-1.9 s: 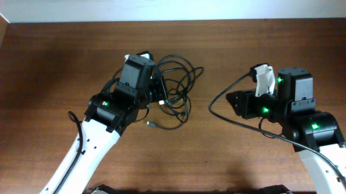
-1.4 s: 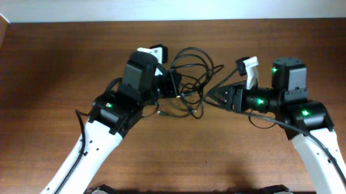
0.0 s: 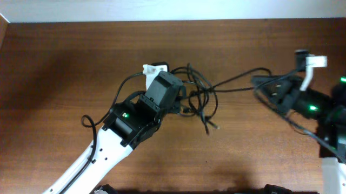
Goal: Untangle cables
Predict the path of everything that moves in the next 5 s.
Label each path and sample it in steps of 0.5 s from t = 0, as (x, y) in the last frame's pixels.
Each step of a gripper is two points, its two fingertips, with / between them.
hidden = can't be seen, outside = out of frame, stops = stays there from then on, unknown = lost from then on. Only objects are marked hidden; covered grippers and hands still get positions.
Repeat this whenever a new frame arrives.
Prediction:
long black cable: (204, 93) (194, 97) (189, 99) (209, 89) (221, 92) (224, 95) (222, 95) (213, 100) (210, 107) (223, 115) (240, 122)
black cable: (195, 94) (184, 96) (180, 94) (201, 83) (219, 87) (221, 89) (217, 89) (201, 91) (191, 90) (208, 90) (236, 95)
black cable: (196, 92) (185, 93) (182, 91) (203, 80) (221, 84) (223, 86) (219, 87) (203, 89) (194, 87) (211, 86) (240, 91)
robot's left gripper: (166, 92)/(166, 92) (162, 99)/(162, 99) (167, 90)/(167, 90) (185, 80)/(185, 80) (207, 83)/(207, 83) (209, 85)/(209, 85) (211, 84)/(211, 84) (185, 90)/(185, 90) (163, 91)/(163, 91) (200, 83)/(200, 83) (220, 89)/(220, 89)
robot's right gripper: (257, 77)/(257, 77) (309, 71)/(309, 71) (306, 75)/(308, 82) (250, 97)/(261, 92) (226, 112)/(242, 100) (235, 105)/(245, 98) (236, 105)/(237, 105) (229, 102)/(229, 102) (256, 94)/(261, 91) (252, 98)/(272, 90) (252, 93)/(271, 89)

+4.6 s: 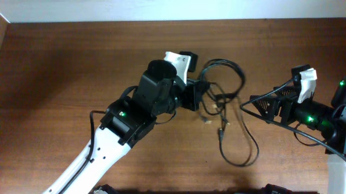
long black cable: (231, 117) (241, 123) (244, 128) (245, 137) (237, 139) stops
black cable: (219, 91) (238, 96) (244, 103) (247, 112) (242, 117) (243, 124) stops
black cable: (223, 86) (241, 92) (247, 98) (248, 103) (241, 103) (243, 109) stops
robot's left gripper: (208, 85)/(208, 85) (223, 89)/(223, 89) (244, 106)/(244, 106) (241, 112)/(241, 112) (199, 96)/(211, 100) (161, 97)/(191, 103) (148, 100)/(177, 103) (163, 111)/(188, 115) (167, 110)/(192, 115) (158, 117)/(182, 117) (160, 118)/(177, 116)
robot's right gripper: (252, 98)/(272, 90) (251, 91)/(270, 88) (253, 87)/(273, 85) (280, 85)/(307, 97) (281, 86)/(308, 100) (280, 90)/(307, 104) (279, 93)/(306, 106) (279, 93)/(305, 106) (277, 95)/(302, 108) stops

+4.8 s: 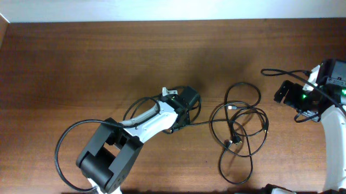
long black cable: (234, 139) (233, 139) (220, 129) (169, 93) (112, 89) (112, 88) (128, 77) (144, 66) (150, 61) (155, 58) (162, 64)
black cable: (243, 124) (243, 124) (242, 124) (232, 125) (204, 121) stops
black cable: (243, 109) (243, 109) (243, 108) (236, 105) (215, 102) stops
robot's left gripper: (156, 119)/(179, 117) (165, 117)/(173, 116) (168, 98)/(168, 98) (80, 36)/(80, 36) (27, 55)/(27, 55) (37, 54)/(37, 54) (68, 45)/(68, 45) (106, 29)/(106, 29) (119, 25)/(119, 25) (122, 25)/(122, 25) (118, 44)/(118, 44)
robot's right gripper: (276, 95)/(302, 109) (276, 95)/(302, 109) (276, 95)/(302, 108) (276, 95)/(302, 108) (266, 93)/(290, 102) (224, 98)/(244, 96) (214, 104)/(234, 99) (196, 106)/(206, 89) (184, 97)/(193, 76) (185, 87)/(185, 87) (208, 69)/(208, 68)

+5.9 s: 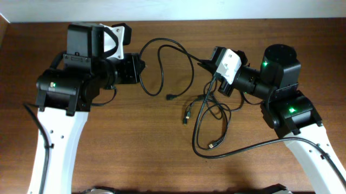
long black cable: (174, 75) (171, 75) (168, 74) (173, 82) (172, 87) (172, 85) (176, 80) (183, 77) (184, 77) (180, 78) (176, 78)
robot's left gripper: (144, 65)/(144, 65) (143, 64)/(143, 64) (142, 64)/(142, 64) (163, 69)/(164, 69) (162, 65)/(169, 71) (163, 59)/(170, 66) (167, 56)/(173, 65) (180, 53)/(181, 54) (188, 66)/(190, 69) (185, 66)/(191, 71) (186, 68)/(191, 72)
robot's right gripper: (200, 62)/(200, 62) (227, 67)/(227, 67) (205, 72)/(205, 72) (190, 82)/(190, 82) (189, 85)/(189, 85) (188, 86)/(188, 86) (188, 87)/(188, 87) (188, 88)/(188, 88) (189, 85)/(189, 85) (192, 79)/(192, 79) (191, 78)/(191, 78)

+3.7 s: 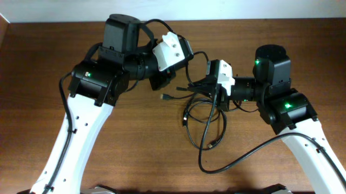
long black cable: (187, 77) (183, 77) (179, 78) (176, 77) (187, 77) (186, 73) (142, 78) (86, 80) (60, 105) (34, 131) (14, 151)
robot's left gripper: (187, 63)/(188, 65) (189, 67)/(193, 72) (184, 66)/(189, 70) (188, 66)/(191, 69) (190, 62)/(191, 63) (179, 59)/(180, 60) (135, 53)/(136, 53) (66, 55)/(67, 54) outside outside outside
robot's right gripper: (189, 86)/(189, 86) (190, 83)/(190, 83) (192, 78)/(192, 78) (190, 81)/(190, 81) (190, 83)/(190, 83) (188, 103)/(193, 70) (192, 104)/(201, 74) (192, 105)/(201, 75) (192, 105)/(201, 76) (193, 107)/(202, 78) (193, 107)/(203, 79)

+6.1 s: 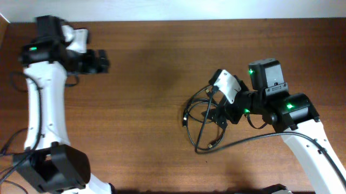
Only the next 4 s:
black cable: (205, 123) (205, 123) (205, 123) (205, 124) (205, 125) (208, 103) (187, 47) (151, 44) (115, 41)
black cable: (214, 102) (214, 102) (214, 102) (214, 102) (214, 102) (214, 98) (218, 91) (214, 88) (210, 86)
robot's left gripper: (86, 67)/(113, 65) (145, 79)/(168, 86) (180, 92)/(197, 108) (192, 106)/(203, 118) (196, 111)/(196, 111) (206, 75)/(206, 75) (161, 31)/(161, 31) (125, 3)/(125, 3) (88, 19)/(88, 19)
robot's right gripper: (204, 113)/(220, 90) (247, 97)/(276, 96) (259, 104)/(282, 114) (260, 105)/(271, 111) (262, 106)/(268, 110) (262, 106)/(268, 109) (262, 106)/(268, 109) (259, 103)/(264, 105) (258, 103)/(265, 106)

